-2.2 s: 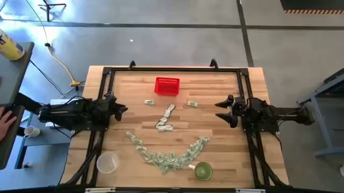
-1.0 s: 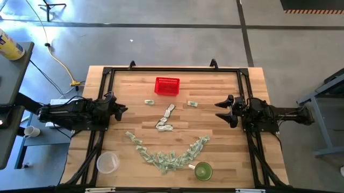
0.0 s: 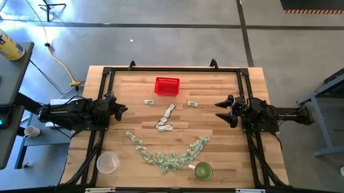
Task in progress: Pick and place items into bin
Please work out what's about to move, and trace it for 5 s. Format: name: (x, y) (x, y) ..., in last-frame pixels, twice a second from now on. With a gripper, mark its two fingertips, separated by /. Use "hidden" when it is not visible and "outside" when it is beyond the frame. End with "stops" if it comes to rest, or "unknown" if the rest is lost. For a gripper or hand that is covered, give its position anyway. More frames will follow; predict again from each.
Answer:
robot's left gripper: (126, 106)/(128, 109) (129, 106)/(131, 108) (129, 102)/(131, 102) (126, 94)/(127, 93) (126, 94)/(127, 92) (128, 98)/(130, 98) (127, 96)/(129, 97) (127, 96)/(129, 97) (126, 96)/(128, 96) (128, 99)/(130, 99) (129, 100)/(131, 100)
robot's right gripper: (215, 114)/(214, 106) (215, 114)/(214, 106) (215, 112)/(215, 101) (248, 78)/(243, 75) (228, 81)/(227, 80) (204, 100)/(212, 96) (198, 113)/(200, 103) (192, 109)/(193, 101) (193, 105)/(193, 105) (172, 84)/(172, 84) (167, 85)/(168, 83)

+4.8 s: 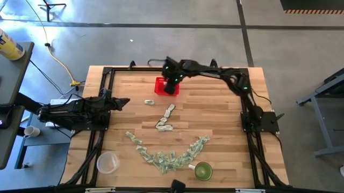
robot's left gripper: (128, 99)/(130, 99) (130, 101)/(131, 102) (134, 108)/(136, 110) (142, 100)/(145, 106) (145, 99)/(146, 105) (149, 101)/(150, 108) (148, 101)/(149, 107) (148, 105)/(148, 111) (149, 100)/(150, 102) (149, 99)/(150, 107) (151, 104)/(151, 111)
robot's right gripper: (169, 85)/(169, 85) (164, 84)/(167, 76) (171, 92)/(172, 81) (184, 87)/(186, 75) (197, 78)/(201, 67) (195, 81)/(201, 70) (205, 96)/(213, 87) (202, 119)/(205, 109) stops

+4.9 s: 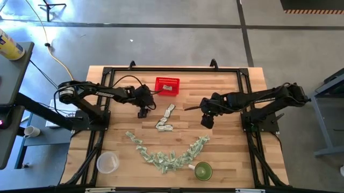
pale green candy packet: hidden hidden hidden (150, 101) hidden hidden hidden (164, 91) stops
robot's left gripper: (151, 103)/(150, 111) (151, 105)/(151, 107) (151, 102)/(151, 107) (149, 100)/(149, 106) (149, 103)/(149, 103) (167, 85)/(167, 86) (164, 91)/(165, 101) (145, 119)/(148, 123) (135, 114)/(138, 117) (131, 111)/(135, 115) (131, 112)/(135, 115)
robot's right gripper: (202, 117)/(206, 109) (201, 116)/(206, 108) (201, 115)/(206, 107) (201, 114)/(206, 107) (204, 114)/(209, 107) (206, 110)/(210, 103) (200, 114)/(202, 107) (186, 122)/(183, 115) (172, 112)/(169, 106) (172, 112)/(169, 107) (174, 110)/(174, 110)

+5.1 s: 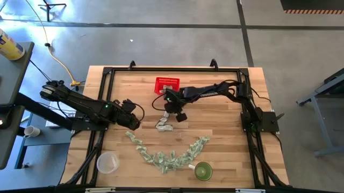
whitish candy packet: (167, 113) (167, 113) (167, 113) hidden hidden hidden hidden (174, 85) stops
robot's left gripper: (131, 112)/(135, 115) (135, 111)/(139, 115) (138, 108)/(142, 112) (154, 107)/(160, 110) (164, 110)/(170, 113) (163, 113)/(166, 115) (161, 107)/(162, 107) (166, 81)/(168, 83) (158, 102)/(160, 106) (132, 128)/(131, 132) (130, 132)/(129, 138)
robot's right gripper: (175, 110)/(175, 110) (169, 95)/(169, 95) (169, 90)/(169, 84) (191, 89)/(194, 79) (203, 95)/(208, 87) (202, 96)/(207, 88) (203, 94)/(208, 86) (202, 93)/(208, 85) (202, 96)/(207, 87) (199, 104)/(202, 94) (196, 114)/(197, 104)

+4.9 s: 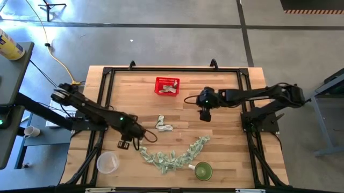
pale green candy packet: hidden hidden hidden hidden (164, 78) (169, 82) (171, 85) (171, 85) (171, 85) (171, 85) hidden
pale green candy packet: (205, 138) (205, 138) (205, 138) (205, 138) (205, 138) (205, 138) (205, 138) hidden hidden hidden (167, 88)
robot's left gripper: (132, 133)/(130, 138) (131, 133)/(129, 139) (131, 132)/(131, 132) (147, 99)/(147, 100) (165, 77)/(165, 78) (152, 92)/(153, 98) (138, 122)/(139, 126) (139, 128)/(140, 132) (140, 126)/(140, 131) stops
robot's right gripper: (197, 112)/(199, 102) (195, 115)/(196, 105) (195, 112)/(197, 102) (197, 110)/(200, 101) (198, 115)/(202, 105) (199, 118)/(201, 108) (209, 137)/(205, 128) (207, 142)/(204, 132) (207, 135)/(207, 134) (194, 112)/(194, 112) (173, 90)/(173, 90)

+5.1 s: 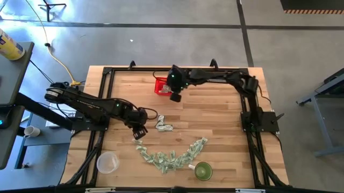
pale green candy packet: (137, 141) (137, 141) (137, 142) hidden hidden hidden hidden (166, 82) (167, 86) stops
robot's left gripper: (140, 127)/(142, 131) (137, 134)/(137, 139) (137, 138)/(137, 142) (135, 138)/(134, 143) (137, 137)/(136, 144) (138, 137)/(138, 138) (152, 106)/(152, 106) (169, 82)/(169, 84) (159, 84)/(161, 90) (153, 104)/(154, 109) (151, 112)/(152, 117)
robot's right gripper: (171, 89)/(171, 89) (178, 101)/(178, 94) (191, 113)/(191, 102) (200, 115)/(202, 105) (197, 114)/(199, 104) (197, 111)/(200, 100) (199, 98)/(204, 88) (200, 101)/(206, 91) (207, 117)/(208, 106) (211, 143)/(204, 133) (204, 145)/(201, 137)

